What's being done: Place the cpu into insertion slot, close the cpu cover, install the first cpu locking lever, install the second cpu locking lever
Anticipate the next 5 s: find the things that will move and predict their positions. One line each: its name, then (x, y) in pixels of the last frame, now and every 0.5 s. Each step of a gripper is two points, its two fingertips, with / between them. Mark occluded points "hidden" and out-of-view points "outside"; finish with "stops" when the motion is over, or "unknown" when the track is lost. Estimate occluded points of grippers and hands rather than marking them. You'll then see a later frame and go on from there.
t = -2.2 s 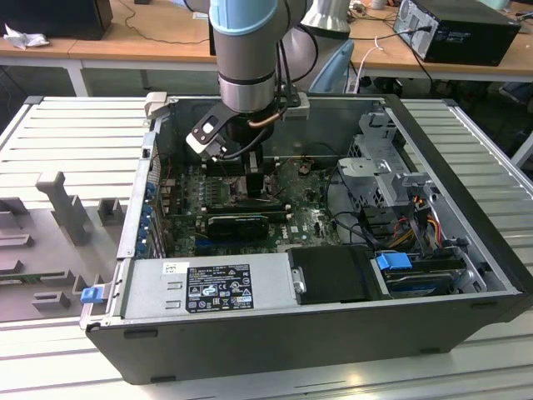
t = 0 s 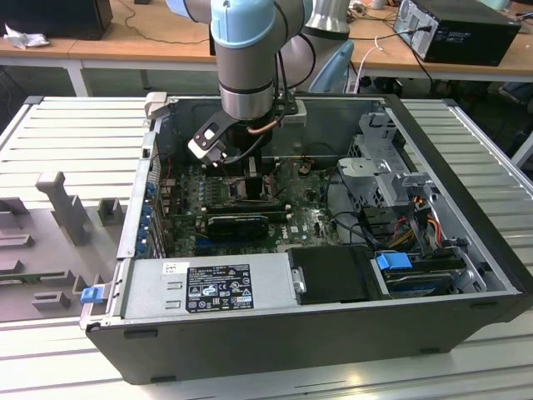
gripper: (253, 201)/(251, 184) (253, 202)/(251, 182) (254, 199)/(251, 179) (253, 195)/(252, 180) (253, 190)/(252, 183) (253, 185)/(253, 185) (253, 184)/(253, 183) (253, 182)/(253, 182) stops

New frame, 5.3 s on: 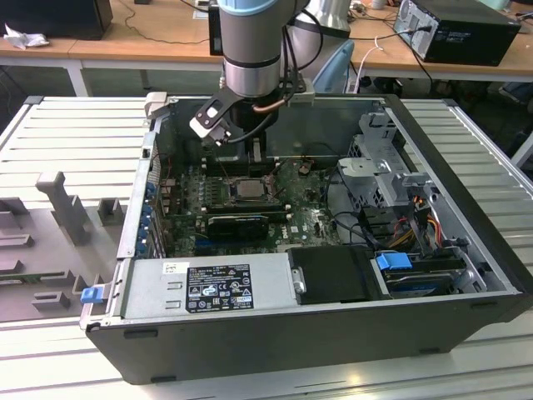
gripper: (256, 178)/(256, 178) (256, 177)/(256, 176) (256, 173)/(256, 173) (257, 171)/(257, 171) (257, 171)/(257, 171) (257, 171)/(257, 171) (257, 171)/(257, 171) (257, 171)/(257, 171) (258, 169)/(257, 169) stops

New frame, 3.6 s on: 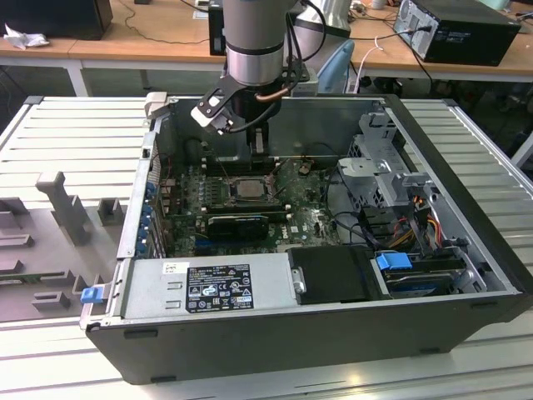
gripper: (257, 171)/(257, 171) (258, 169)/(258, 168) (258, 167)/(258, 167) (259, 165)/(259, 165) (264, 165)/(264, 164) (264, 163)/(264, 162) stops

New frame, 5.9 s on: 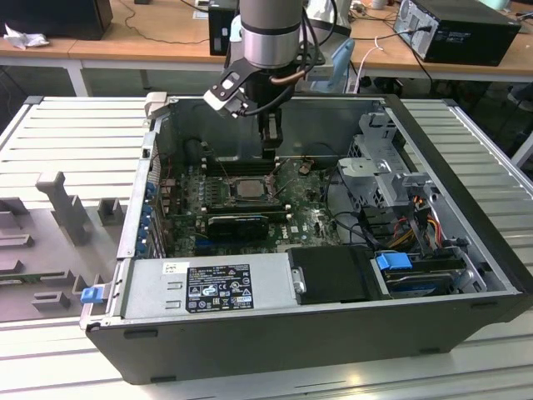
gripper: (268, 160)/(268, 159) (268, 159)/(268, 159) (272, 159)/(272, 159) (279, 159)/(279, 159) (284, 159)/(284, 159) (291, 160)/(291, 160) (302, 163)/(302, 162) (301, 168)/(301, 167) (298, 169)/(298, 168) stops

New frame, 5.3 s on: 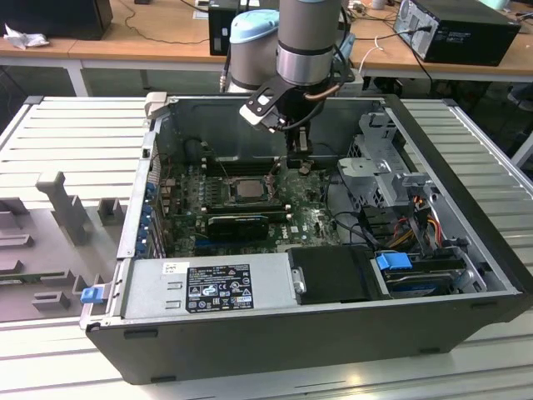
metal CPU socket cover: (272, 177) (272, 177) (272, 177) (271, 177) (271, 177) (270, 177) (269, 177) (259, 183) (251, 188) stops
thin metal locking lever: (274, 166) (273, 165) (272, 165) (271, 165) (270, 165) (269, 165) (268, 165) (267, 165) (265, 165) stops
gripper: (293, 169)/(293, 169) (291, 169)/(290, 169) (289, 169)/(289, 169) (287, 169)/(287, 169) (285, 169)/(285, 169) (283, 169)/(283, 169) (281, 169)/(281, 169) (279, 169)/(279, 169) (277, 169)/(277, 169) (275, 169)/(275, 169) (272, 169)/(272, 169)

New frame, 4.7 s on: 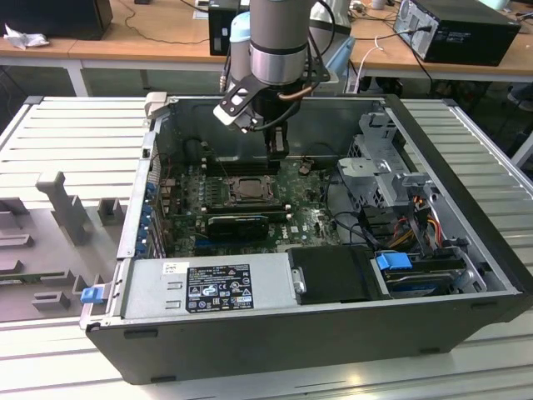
thin metal locking lever: (263, 165) (262, 166) (261, 166) (260, 167) (257, 168) (256, 169) stops
gripper: (274, 169)/(274, 169) (271, 170)/(271, 169) (269, 170)/(269, 170) (267, 170)/(267, 170) (261, 170)/(261, 170) (258, 173)/(258, 172) (256, 176)/(256, 176) stops

